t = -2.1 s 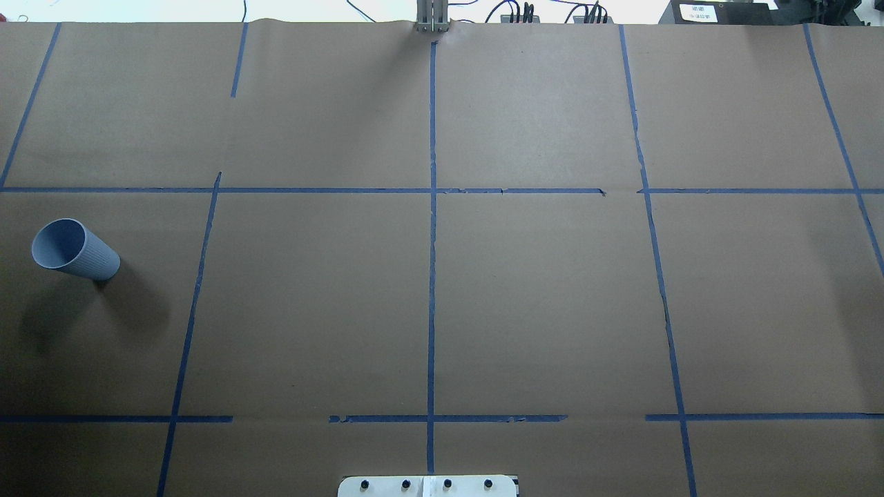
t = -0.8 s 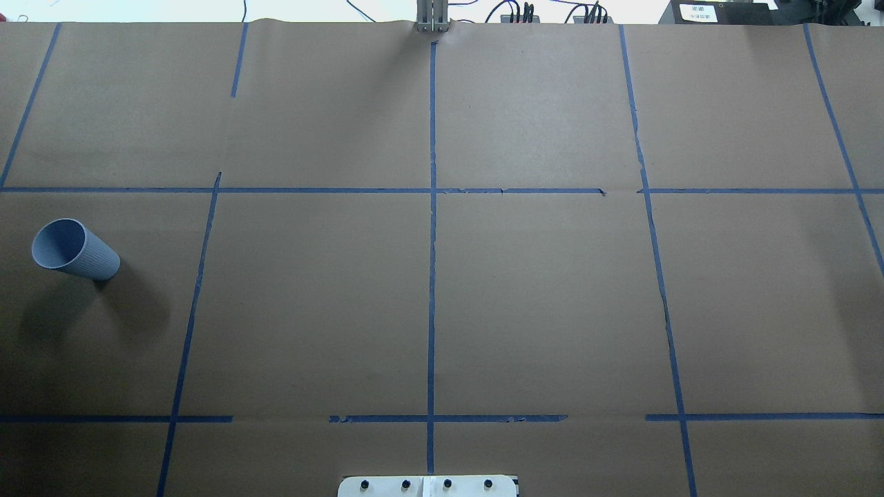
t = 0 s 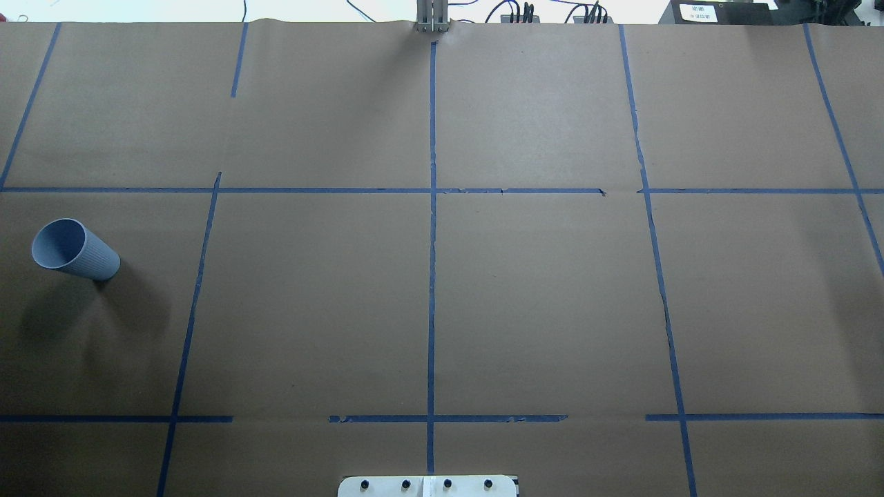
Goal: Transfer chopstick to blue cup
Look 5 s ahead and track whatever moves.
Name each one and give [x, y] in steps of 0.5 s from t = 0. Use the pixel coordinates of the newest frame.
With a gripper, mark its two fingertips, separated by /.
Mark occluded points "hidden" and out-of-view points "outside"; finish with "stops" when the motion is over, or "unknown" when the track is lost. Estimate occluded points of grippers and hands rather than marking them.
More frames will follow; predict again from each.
blue cup: [76, 250] [76, 250] [76, 250] [81, 246] [148, 235] [251, 220] [353, 209] [427, 223] [431, 235] [430, 247] [426, 253]
robot's left gripper: outside outside/[40, 244] [10, 249]/[58, 252] [42, 245]/[65, 245] [70, 232]/[73, 232] [153, 180]/[157, 179] [330, 212]/[333, 211] [404, 225]/[407, 225] [404, 238]/[406, 238] [403, 249]/[410, 248] [380, 243]/[417, 236]

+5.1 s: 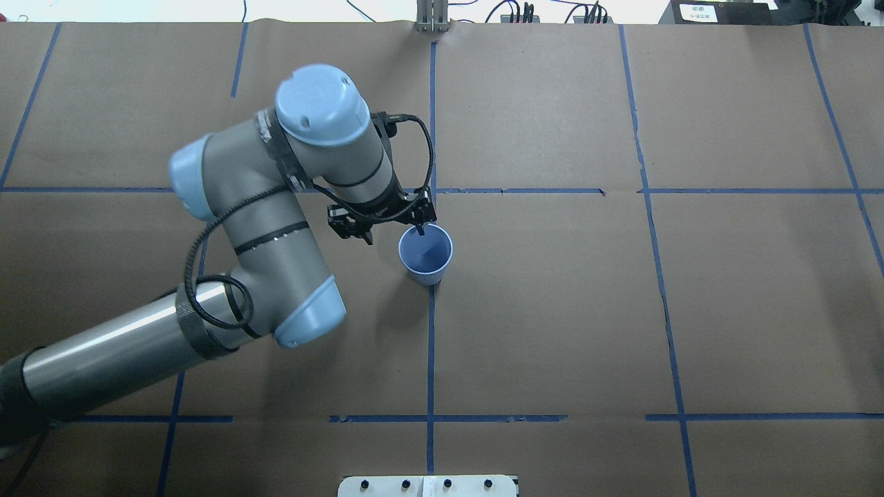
robot's left gripper: [373, 238]/[416, 231] [270, 207]/[334, 205] [178, 189]/[244, 193] [173, 191]/[238, 196] [174, 192]/[239, 197] [174, 192]/[240, 196] [173, 191]/[239, 195] [168, 194]/[234, 199] stops

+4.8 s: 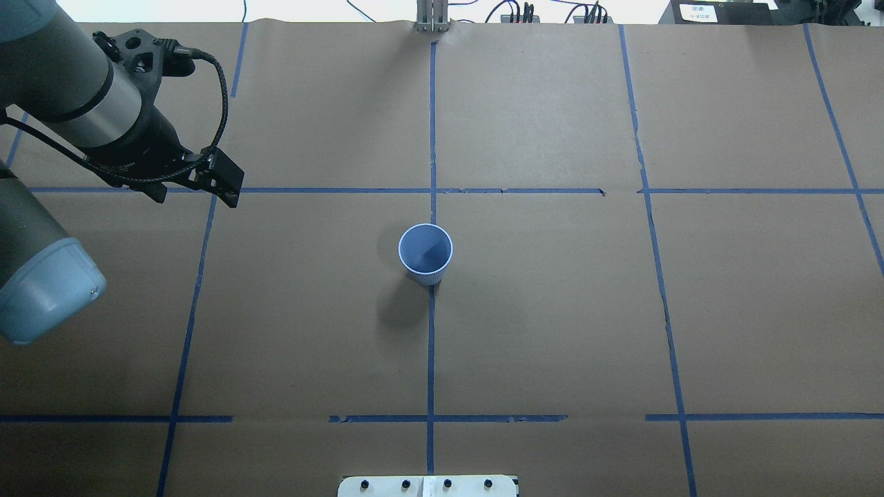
pink chopstick: hidden hidden hidden hidden hidden hidden hidden [667, 125] [533, 173] hidden hidden
robot's left gripper: [167, 196]/[233, 201] [167, 196]/[233, 201] [167, 197]/[234, 201] [167, 197]/[233, 201] [163, 198]/[230, 202] [104, 196]/[173, 202] outside/[46, 169] outside outside stops
robot's right gripper: outside outside outside outside outside outside outside [702, 105]/[710, 108] [530, 180]/[538, 182] [423, 223]/[431, 225] [409, 249]/[416, 250]

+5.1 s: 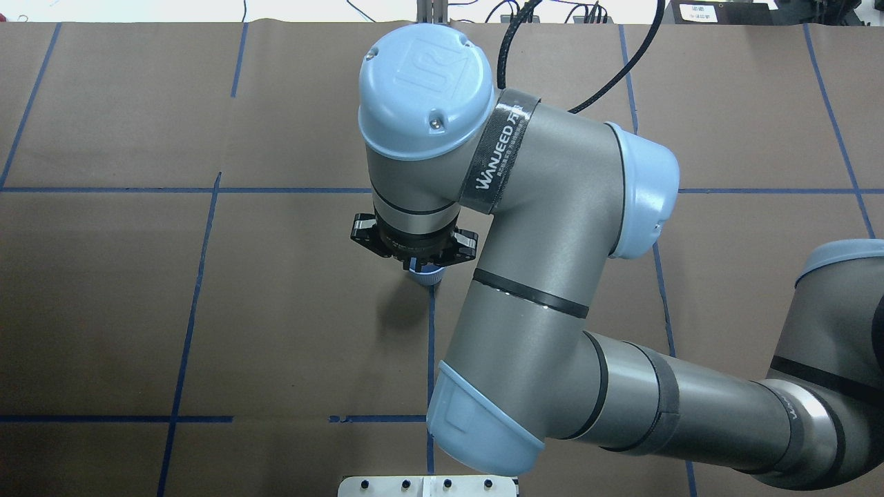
robot's right gripper: [409, 250]/[416, 252] [412, 260]/[421, 262] [404, 241]/[459, 250] [552, 201]/[623, 210] [707, 173]/[777, 171] [871, 153]/outside outside outside outside outside outside

